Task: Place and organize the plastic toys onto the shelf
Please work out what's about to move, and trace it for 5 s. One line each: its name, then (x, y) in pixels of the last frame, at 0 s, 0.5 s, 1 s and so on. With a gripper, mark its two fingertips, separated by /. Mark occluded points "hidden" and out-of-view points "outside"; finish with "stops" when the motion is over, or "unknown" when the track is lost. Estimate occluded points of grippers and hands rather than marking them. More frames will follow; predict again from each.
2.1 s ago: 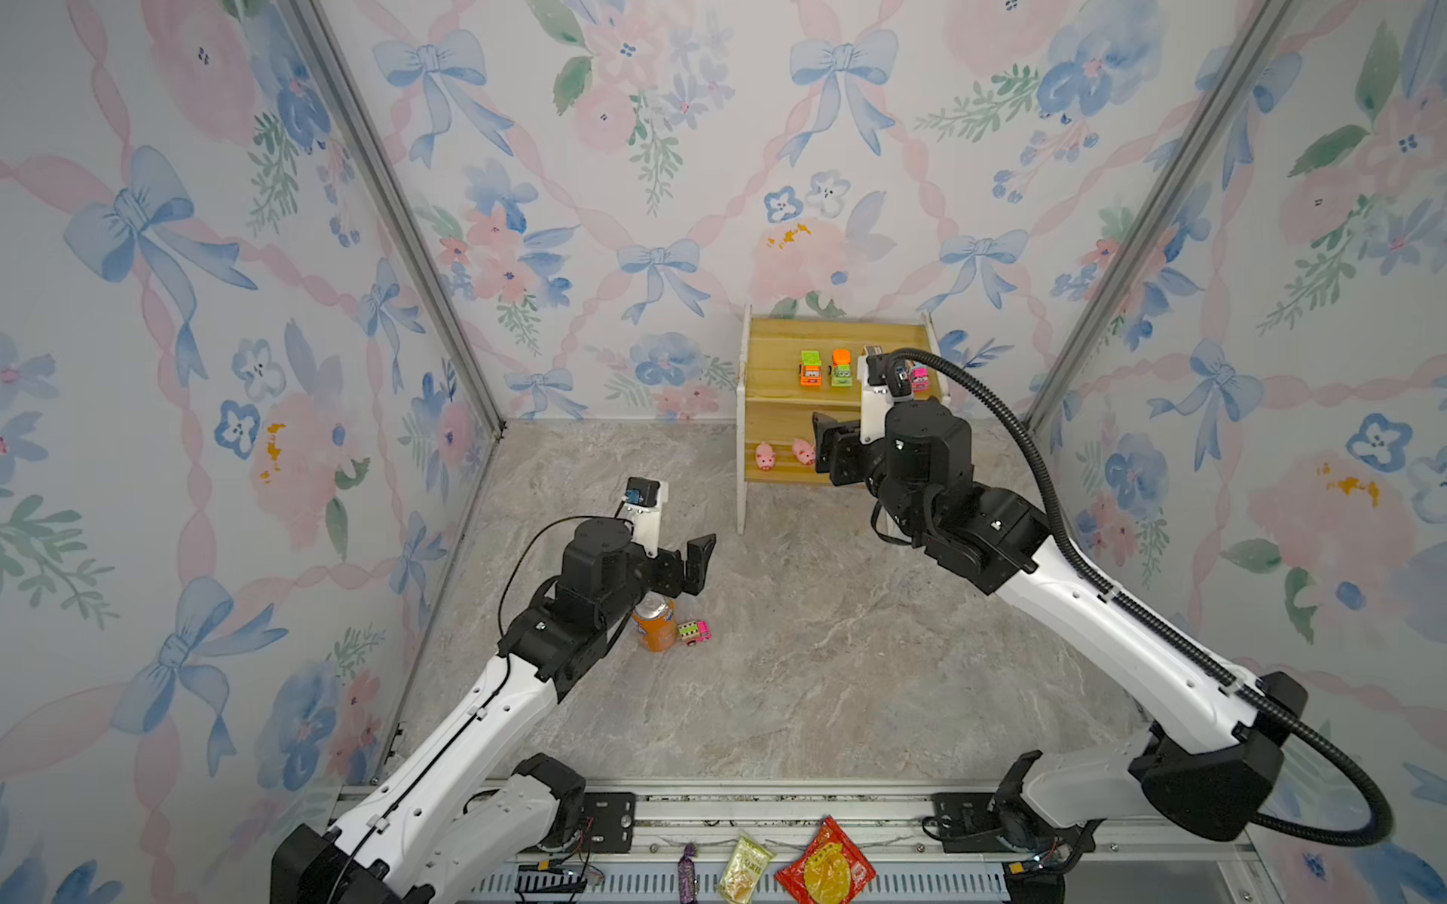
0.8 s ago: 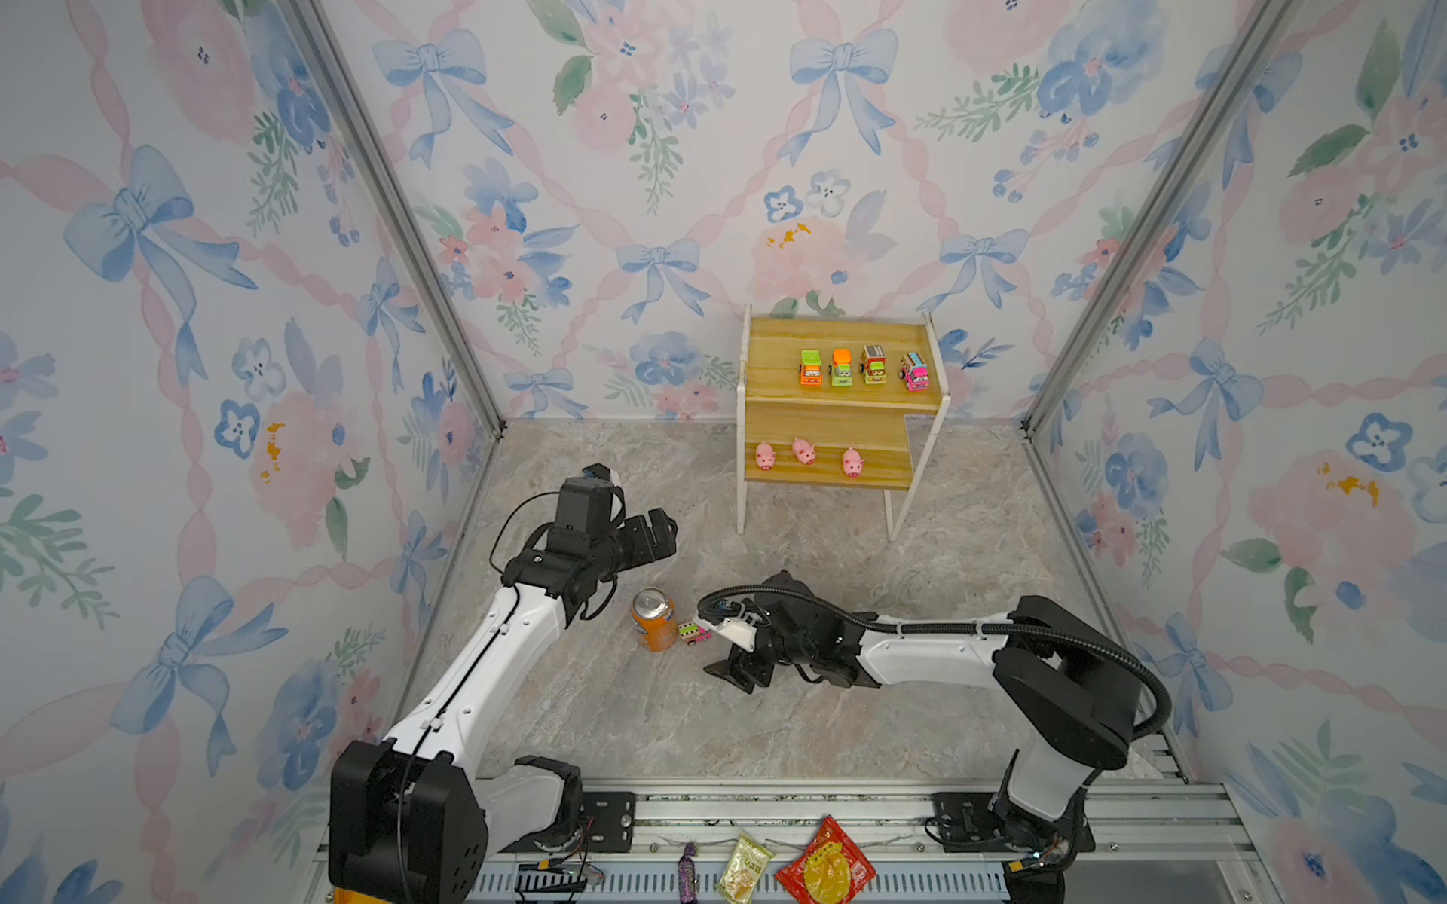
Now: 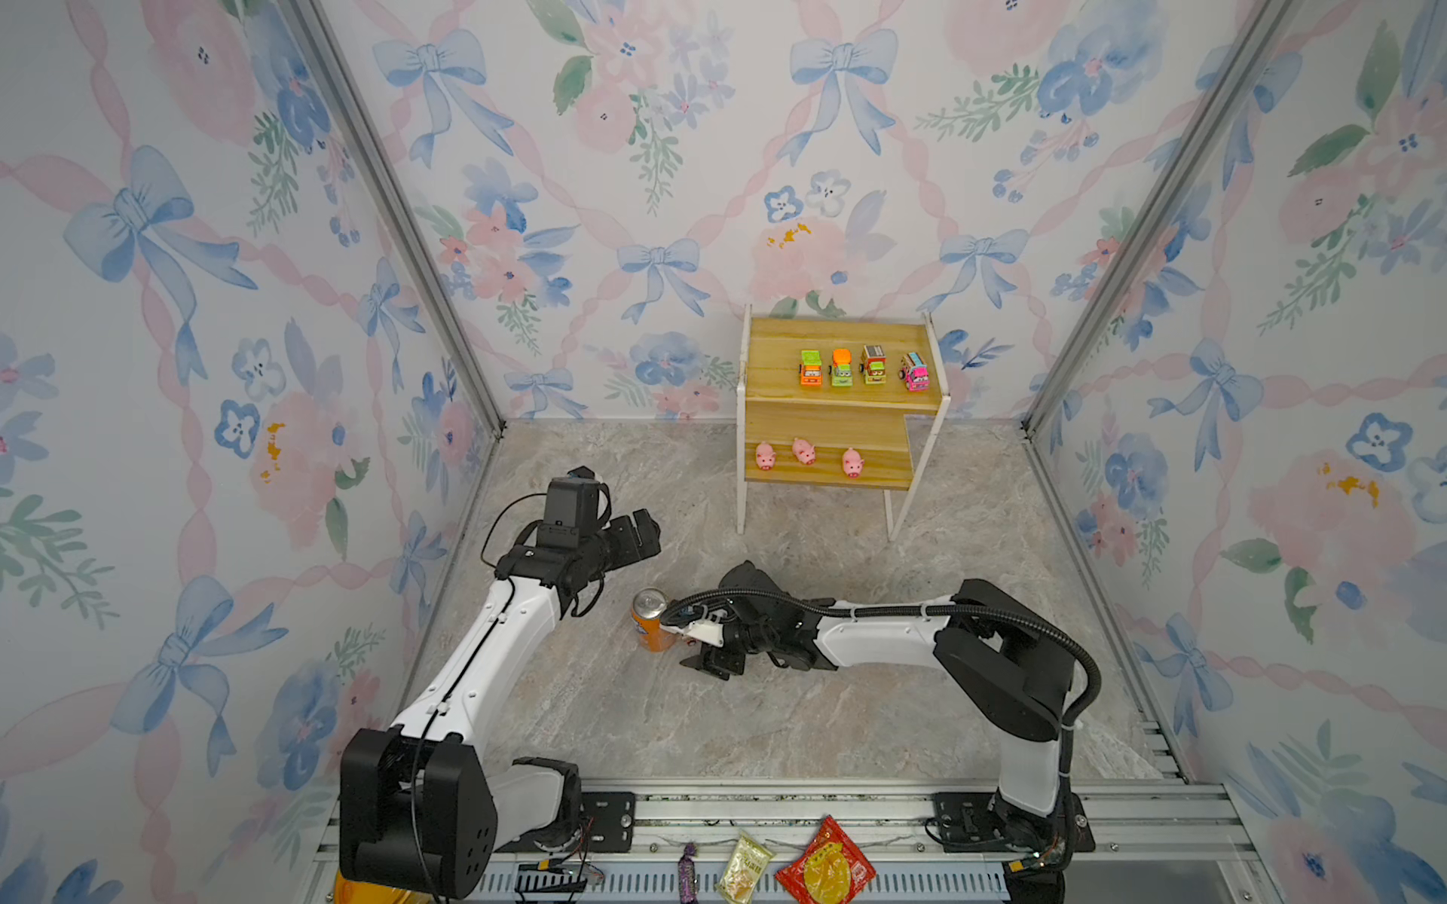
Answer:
pink and green toy truck: hidden (694, 633) (694, 633) (699, 631) (724, 629) (755, 619) hidden hidden hidden hidden hidden
robot's left gripper: (607, 543)/(655, 525) (608, 543)/(657, 525) (609, 535)/(658, 517) (609, 533)/(658, 516) (607, 531)/(656, 513) (604, 535)/(653, 517) (599, 538)/(649, 520) (598, 539)/(649, 524) (612, 536)/(663, 522) (612, 517)/(664, 503) (616, 513)/(667, 503)
robot's right gripper: (683, 662)/(689, 621) (684, 650)/(688, 610) (690, 642)/(692, 614) (689, 638)/(690, 624) (720, 635)/(724, 622) (749, 621)/(758, 612) (750, 597)/(762, 592) (745, 602)/(758, 601) (752, 606)/(765, 605) (743, 607)/(767, 605) (742, 600)/(779, 596)

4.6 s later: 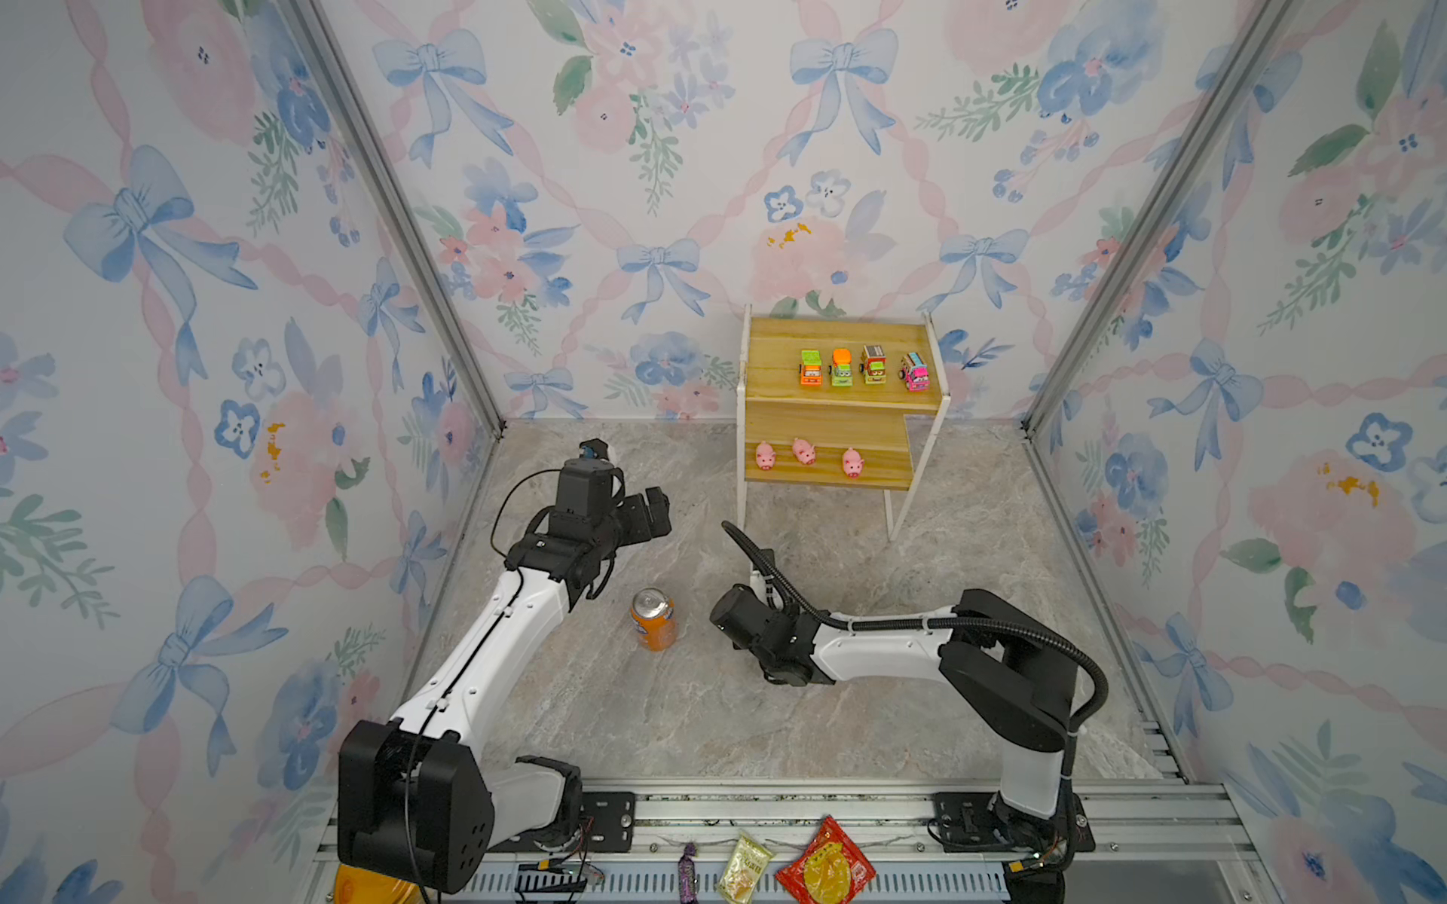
pink and green toy truck: hidden hidden hidden hidden hidden hidden hidden hidden (746, 583) (745, 542) (759, 464)
robot's right gripper: (741, 605)/(768, 603) (740, 602)/(780, 596) (732, 606)/(775, 597) (727, 610)/(770, 598) (726, 615)/(767, 602) (735, 610)/(766, 600) (748, 602)/(770, 596) (748, 606)/(765, 601) (744, 597)/(758, 592) (731, 546)/(747, 541) (737, 486)/(755, 480)

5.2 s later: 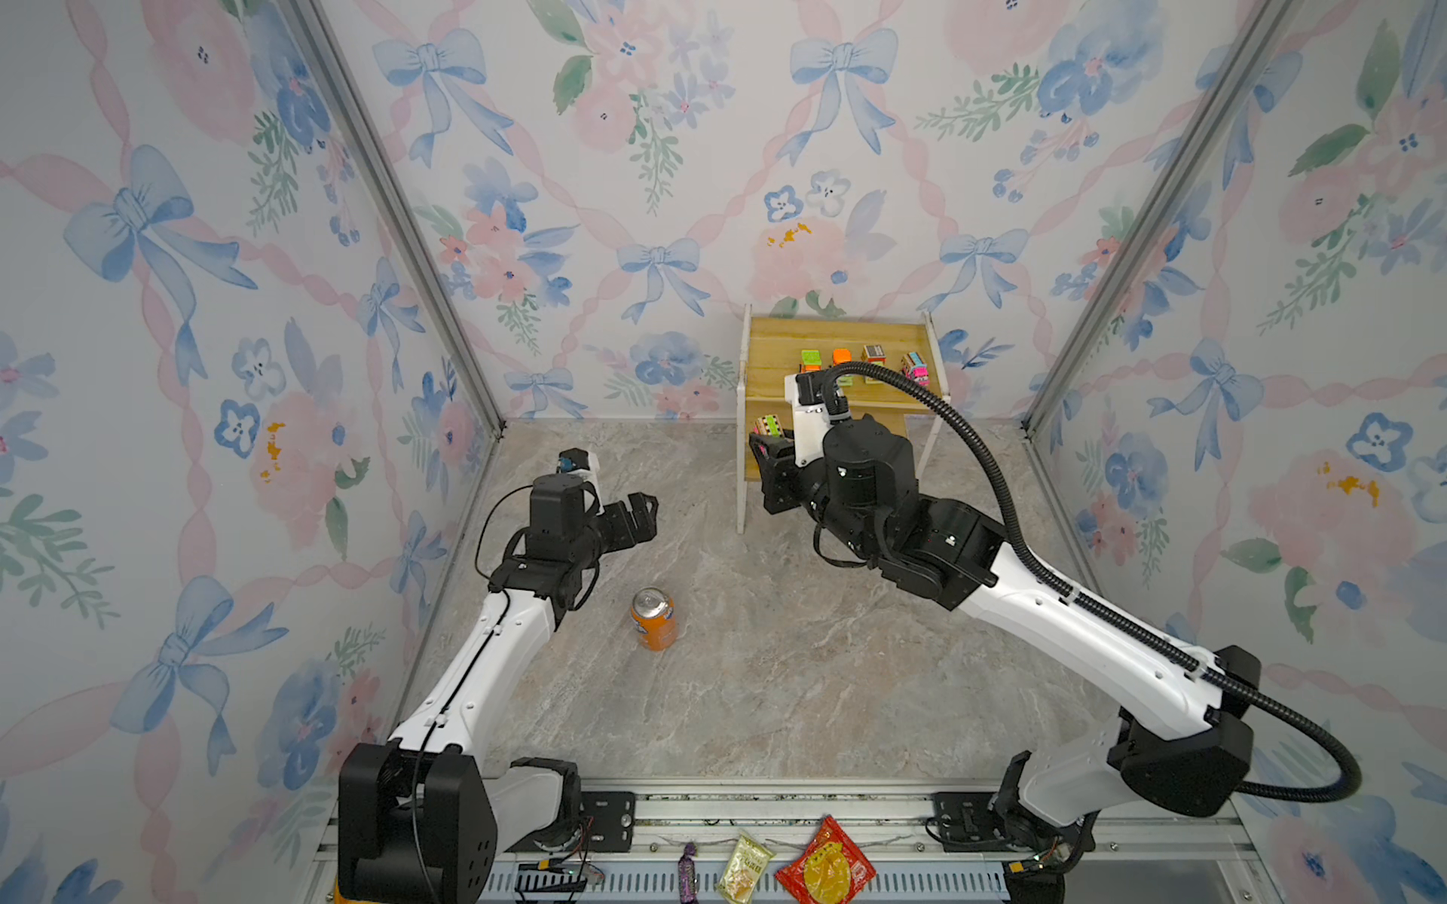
pink and green toy truck: (769, 429) (767, 402) (765, 374) hidden hidden hidden hidden hidden hidden hidden hidden
robot's left gripper: (605, 511)/(653, 499) (625, 506)/(673, 500) stops
robot's right gripper: (753, 439)/(771, 435) (773, 383)/(792, 381) (752, 366)/(770, 365) (763, 353)/(781, 353) (764, 358)/(782, 359) (761, 363)/(779, 363) (761, 360)/(778, 361) (757, 363)/(776, 364) (752, 361)/(778, 362) (747, 355)/(778, 356) (744, 331)/(785, 331)

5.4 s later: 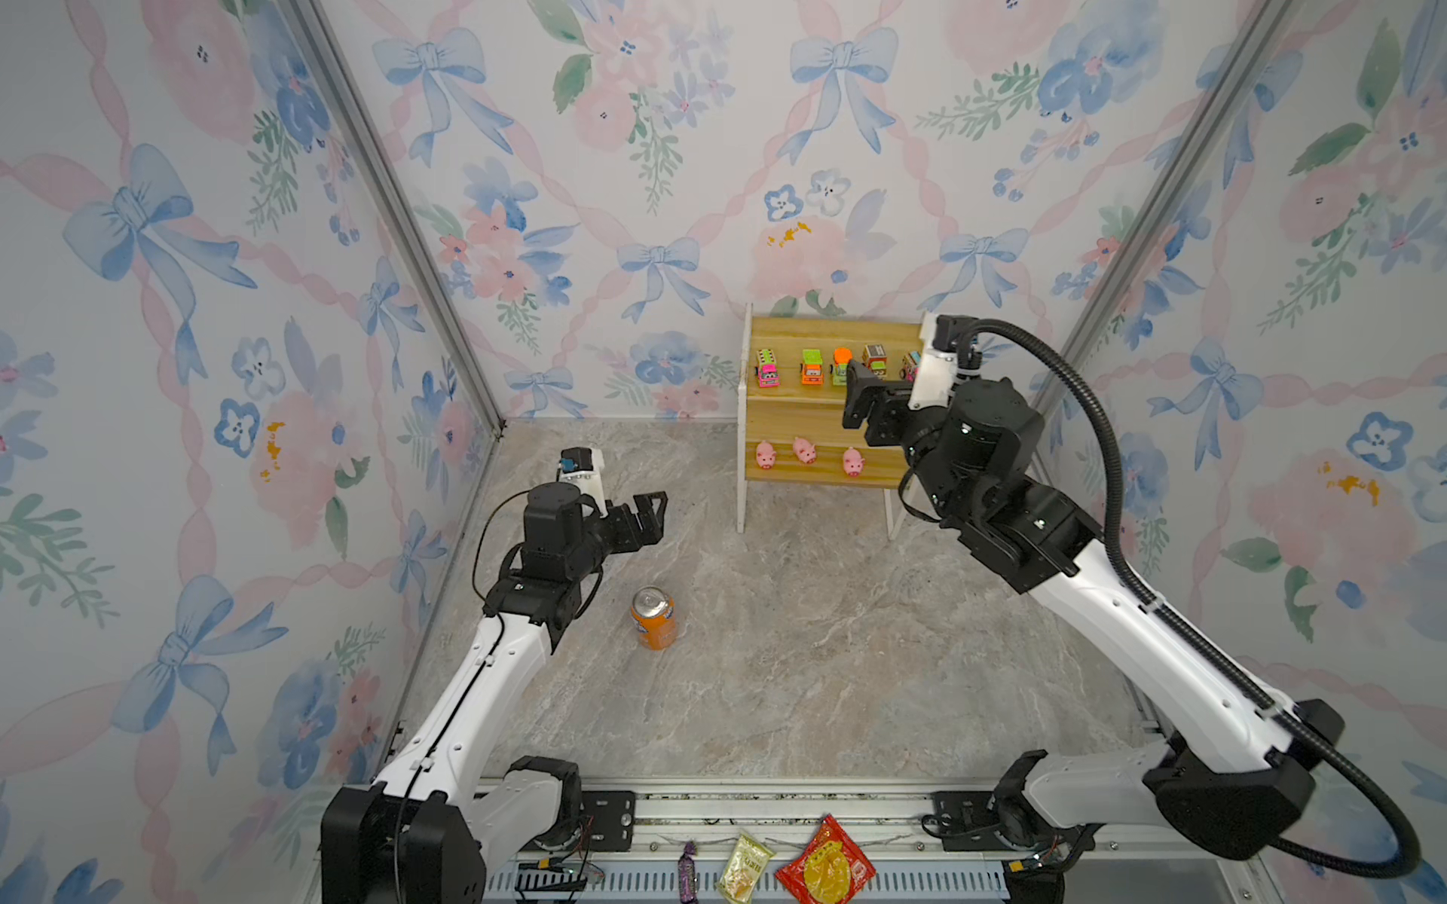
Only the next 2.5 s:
robot's left gripper: (614, 503)/(663, 496) (549, 527)/(605, 511) (530, 556)/(586, 542) (544, 540)/(599, 531) (558, 548)/(613, 541) (559, 546)/(614, 539)
robot's right gripper: (846, 363)/(916, 362) (957, 502)/(1024, 512) (951, 566)/(1009, 574) (941, 536)/(997, 542) stops

